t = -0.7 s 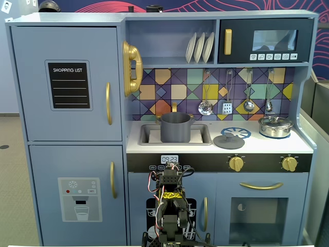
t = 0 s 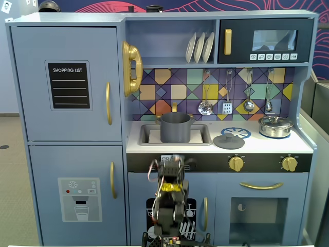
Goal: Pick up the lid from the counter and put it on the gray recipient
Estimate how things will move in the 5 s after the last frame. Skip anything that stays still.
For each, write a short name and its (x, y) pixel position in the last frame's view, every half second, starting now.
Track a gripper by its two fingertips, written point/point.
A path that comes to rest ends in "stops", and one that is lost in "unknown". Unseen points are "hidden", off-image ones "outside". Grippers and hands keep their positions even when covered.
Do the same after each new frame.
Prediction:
gray pot lid: (229, 142) (229, 142) (229, 142) (229, 142) (229, 142) (230, 142) (225, 131) (212, 116) (188, 110) (180, 113) (177, 115)
black robot gripper: (173, 168)/(177, 168) (189, 152)/(198, 151) (206, 136)/(218, 133) (218, 134)/(232, 132) (224, 137)/(236, 136) (228, 137)/(235, 136) (223, 127)/(229, 126) (209, 111)/(215, 111) (185, 106)/(191, 106) (177, 109)/(183, 109) (174, 111)/(181, 111)

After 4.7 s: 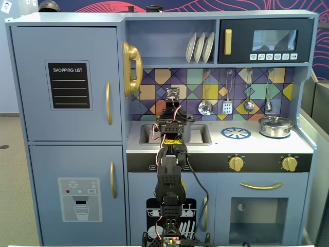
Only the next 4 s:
black robot gripper: (174, 110)/(180, 110) (174, 111)/(181, 111) (173, 111)/(183, 111) (173, 122)/(182, 122) (172, 139)/(180, 139) (172, 156)/(178, 156) (171, 176)/(175, 176) (172, 179)/(176, 179) (172, 179)/(177, 179)

